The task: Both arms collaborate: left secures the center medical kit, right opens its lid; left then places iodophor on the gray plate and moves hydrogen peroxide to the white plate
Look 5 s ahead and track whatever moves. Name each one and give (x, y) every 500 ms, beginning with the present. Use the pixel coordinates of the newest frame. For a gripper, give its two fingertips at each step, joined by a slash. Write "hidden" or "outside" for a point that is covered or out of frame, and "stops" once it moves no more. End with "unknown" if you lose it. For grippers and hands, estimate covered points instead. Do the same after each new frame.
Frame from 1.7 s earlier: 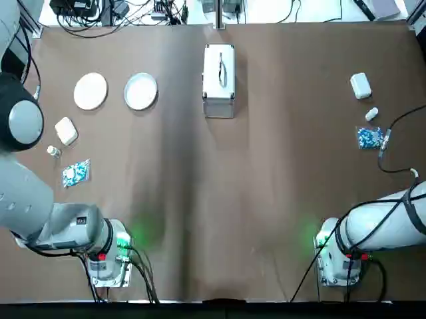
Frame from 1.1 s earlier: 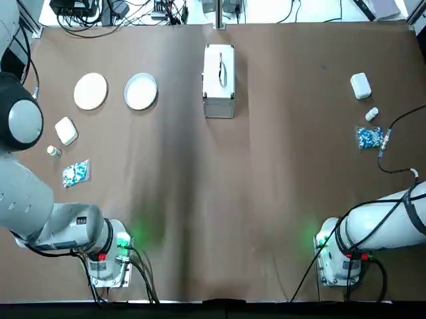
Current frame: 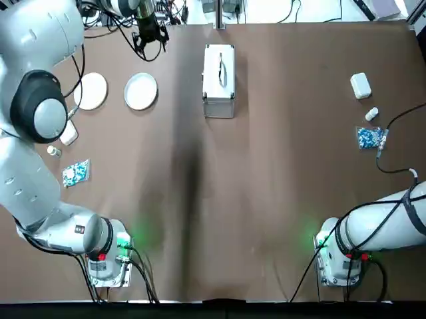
left gripper: (144, 58)/(165, 50) (158, 72)/(174, 60) (172, 85)/(181, 70) (180, 88)/(185, 73) (189, 82)/(190, 72) (195, 80)/(195, 74) (198, 83)/(198, 78) (200, 85)/(200, 80) stops
right gripper: outside outside outside outside outside outside (306, 16)/(324, 18) (263, 36)/(275, 39) (227, 55)/(235, 59) (217, 65)/(225, 68) (217, 68)/(222, 70)

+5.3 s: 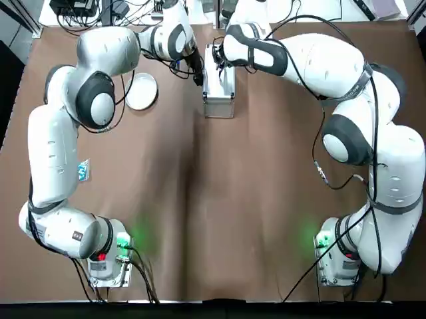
silver medical kit lid with handle: (219, 71) (220, 70) (220, 69) (223, 67) (226, 64) (229, 62) (235, 61) (241, 61) stops
right gripper: (218, 69)/(221, 70) (219, 69)/(222, 70) (221, 68)/(224, 70) (227, 67)/(230, 68) (233, 65)/(235, 67) (239, 64)/(241, 65) (244, 66)/(247, 67) (250, 67)/(253, 69) (252, 67)/(258, 69) (253, 65)/(263, 70) (254, 63)/(268, 70)

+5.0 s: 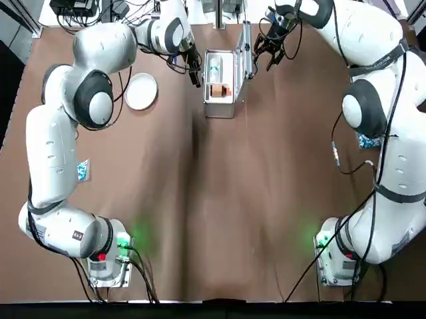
left gripper: (198, 87)/(199, 82) (202, 86)/(202, 81) (205, 85)/(206, 80) (212, 92)/(213, 83) (220, 90)/(220, 80) (223, 95)/(223, 83) stops
right gripper: (254, 63)/(268, 70) (262, 51)/(276, 60) (269, 38)/(284, 50) (291, 22)/(308, 32) outside outside outside outside outside outside outside

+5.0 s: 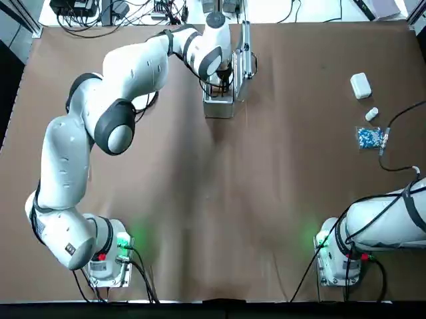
brown iodophor bottle with orange cap: (220, 91) (220, 91) (220, 91) (220, 91) (220, 90) (220, 84) (207, 63) (194, 43) (175, 37) (155, 31) (140, 28)
left gripper: (225, 96)/(225, 84) (225, 97)/(225, 85) (224, 99)/(224, 86) (224, 100)/(224, 88) (224, 98)/(224, 87) (224, 92)/(223, 80) (212, 69)/(211, 58) (200, 47)/(198, 37) (180, 41)/(176, 32) (160, 34)/(155, 26) (143, 31)/(140, 23)

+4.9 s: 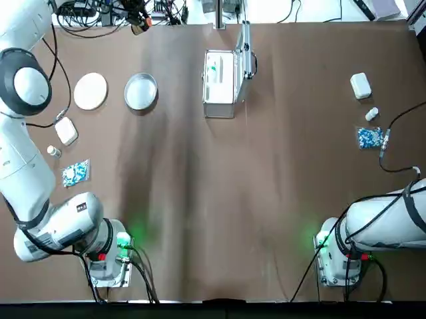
brown iodophor bottle with orange cap: (141, 26) (137, 32) (134, 40) (134, 51) (132, 69) (136, 78) (137, 84) (138, 88) stops
left gripper: (145, 30)/(140, 22) (139, 35)/(139, 27) (135, 43)/(138, 34) (133, 53)/(138, 43) (130, 70)/(134, 62) (133, 80)/(138, 72) (134, 86)/(139, 77) (135, 90)/(140, 82) (135, 92)/(140, 83) (132, 93)/(139, 73) (129, 78)/(136, 56)

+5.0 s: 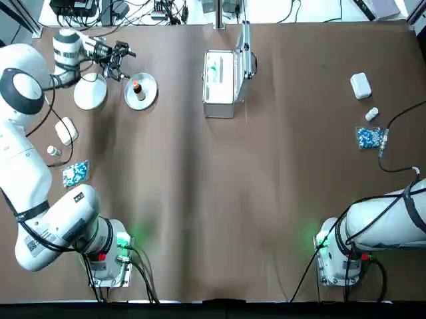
left gripper: (129, 78)/(136, 56) (138, 69)/(148, 50) (147, 61)/(161, 44) (157, 53)/(174, 39) (169, 58)/(187, 47) (182, 62)/(200, 54) (194, 66)/(212, 62) (203, 69)/(217, 67) (206, 71)/(219, 68) stops

